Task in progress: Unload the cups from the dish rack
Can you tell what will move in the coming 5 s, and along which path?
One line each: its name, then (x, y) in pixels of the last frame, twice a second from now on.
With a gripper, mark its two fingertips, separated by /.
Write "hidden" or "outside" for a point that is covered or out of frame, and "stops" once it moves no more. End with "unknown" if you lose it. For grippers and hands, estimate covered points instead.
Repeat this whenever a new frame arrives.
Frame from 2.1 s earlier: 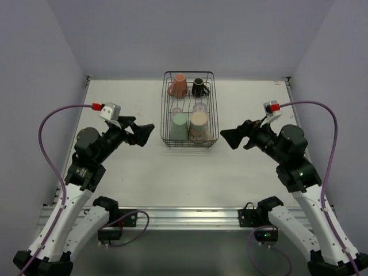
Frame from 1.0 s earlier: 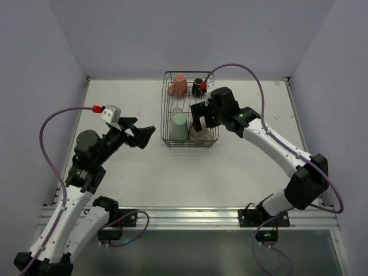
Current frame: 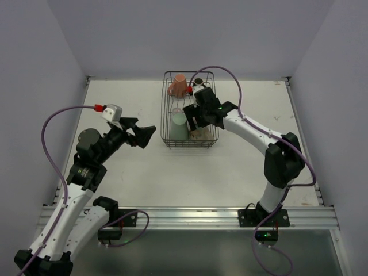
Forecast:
beige patterned mug: (200, 126) (201, 123) (201, 109) (195, 106) (193, 106) (191, 107) (190, 109) (187, 109) (165, 99) (127, 80) (112, 98)
robot's left gripper: (138, 118)/(155, 127) (148, 121)/(162, 127) (163, 117)/(169, 118) (176, 115)/(180, 112) (183, 110)/(184, 108) (183, 105)/(183, 105) (183, 108)/(183, 108) (182, 107)/(182, 107) (162, 98)/(162, 98) (128, 73)/(129, 73) (114, 96)/(115, 96)
robot's right gripper: (192, 125)/(207, 118) (193, 115)/(210, 109) (204, 101)/(220, 101) (202, 99)/(213, 102) (201, 100)/(209, 103) (201, 98)/(206, 103) (198, 102)/(203, 108) (199, 103)/(204, 109) (203, 100)/(208, 105) (204, 109)/(213, 110) (196, 127)/(208, 124)

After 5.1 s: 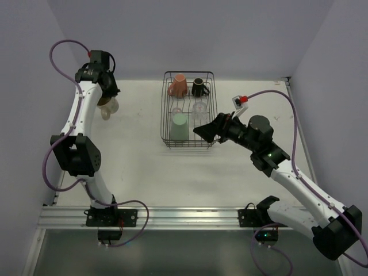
beige patterned mug: (108, 105) (110, 112) stops
green cup: (179, 127) (179, 127) (179, 127) (179, 127) (179, 127) (179, 127) (179, 127) (184, 120) (190, 109) (184, 118) (181, 117)
robot's left gripper: (113, 96)/(114, 95) (116, 104)/(117, 103) (117, 110)/(118, 109) (104, 106)/(119, 104) (98, 83)/(118, 77) (129, 109)/(146, 106) (142, 130)/(154, 129) (148, 130)/(158, 128) (166, 124)/(171, 123) (174, 121)/(176, 120) (175, 116)/(175, 116)
robot's right gripper: (194, 129)/(206, 126) (191, 132)/(204, 129) (189, 134)/(202, 131) (189, 133)/(202, 129) (183, 129)/(200, 125) (176, 127)/(194, 120) (171, 124)/(189, 117) (179, 120)/(192, 115) (195, 108)/(205, 107) (192, 112)/(199, 113) (191, 114)/(200, 116)

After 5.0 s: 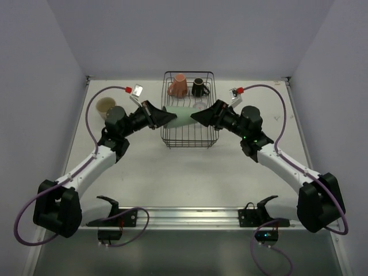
green cup: (181, 117) (160, 89) (137, 86) (132, 104) (130, 108) stops
robot's left gripper: (175, 114)/(175, 114) (160, 86)/(160, 86) (142, 90)/(142, 90) (142, 105)/(142, 105) (138, 108)/(139, 108) (135, 109)/(142, 109) (128, 104)/(147, 105) (132, 88)/(152, 88) (143, 125)/(158, 129) (150, 123)/(162, 127) (167, 121)/(174, 121)
robot's right gripper: (192, 115)/(201, 117) (198, 114)/(207, 114) (203, 120)/(216, 120) (202, 122)/(216, 122) (202, 123)/(216, 123) (200, 124)/(215, 124) (198, 120)/(215, 120) (193, 111)/(212, 109) (190, 111)/(208, 108) (193, 109)/(205, 108) (199, 101)/(212, 103)

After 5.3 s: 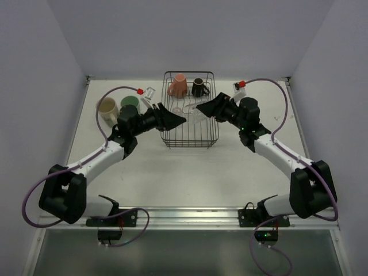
large clear glass: (198, 112) (194, 114) (193, 111) (184, 105) (173, 98) (150, 107) (135, 132) (124, 147) (124, 144) stops
robot's left gripper: (179, 119)/(185, 119) (186, 113)/(190, 114) (191, 110)/(191, 109) (192, 112)/(193, 112) (185, 101)/(186, 101) (141, 113)/(142, 113) (134, 144)/(134, 144) (132, 146)/(133, 146) (124, 140)/(137, 141) (117, 114)/(138, 113) (131, 118)/(150, 123)
robot's right gripper: (198, 106)/(206, 109) (198, 108)/(202, 111) (198, 105)/(201, 109) (197, 107)/(201, 112) (207, 106)/(211, 113) (210, 110)/(217, 115) (208, 111)/(219, 114) (201, 117)/(212, 118) (198, 117)/(211, 117) (186, 120)/(201, 116) (174, 114)/(189, 111)

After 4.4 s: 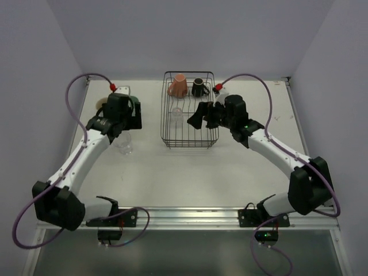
small clear glass: (177, 117) (177, 117) (177, 117) (183, 116) (191, 115) (192, 116) (190, 115) (187, 113) (162, 104) (136, 128) (123, 141)
robot's left gripper: (117, 123)/(137, 122) (132, 117)/(150, 121) (130, 118)/(148, 123) (141, 119)/(157, 124) (170, 120)/(180, 122) (183, 119)/(190, 120) (188, 113)/(189, 113) (187, 112)/(187, 112) (164, 102)/(164, 102) (128, 132)/(129, 132) (126, 136)/(126, 136)
robot's right gripper: (188, 120)/(203, 118) (176, 115)/(191, 111) (172, 114)/(185, 111) (180, 117)/(189, 115) (193, 109)/(200, 108) (193, 116)/(198, 115) (193, 114)/(196, 113) (191, 116)/(195, 118) (200, 122)/(206, 122) (203, 126)/(212, 126) (203, 128)/(213, 127)

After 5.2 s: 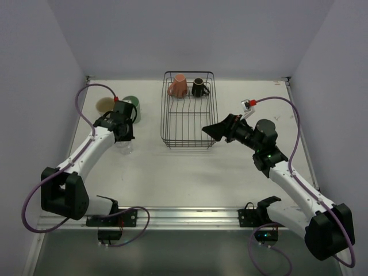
black mug: (200, 88) (200, 88) (200, 88) (200, 88) (200, 88) (200, 88) (200, 88) (202, 93) (204, 97) stops
salmon pink mug: (179, 86) (179, 86) (179, 86) (179, 86) (179, 86) (179, 86) (179, 86) (182, 91) (186, 95) stops
black wire dish rack: (190, 110) (190, 110) (190, 110) (190, 110) (190, 110) (190, 110) (190, 110) (192, 116) (195, 121) stops
robot's left gripper: (126, 138)/(127, 138) (120, 139)/(131, 139) (111, 118)/(132, 116) (131, 120)/(148, 123) (137, 119)/(154, 124) (136, 119)/(153, 124) (135, 118)/(152, 124) (136, 119)/(153, 124) (137, 119)/(154, 124) (138, 119)/(155, 124) (142, 119)/(158, 123)
robot's right gripper: (203, 128)/(213, 127) (203, 128)/(213, 127) (197, 115)/(211, 115) (191, 83)/(206, 82) (191, 81)/(208, 79) (192, 82)/(206, 79) (194, 83)/(207, 81) (199, 94)/(209, 92) (196, 93)/(212, 90) (197, 94)/(211, 91) (198, 91)/(209, 90)

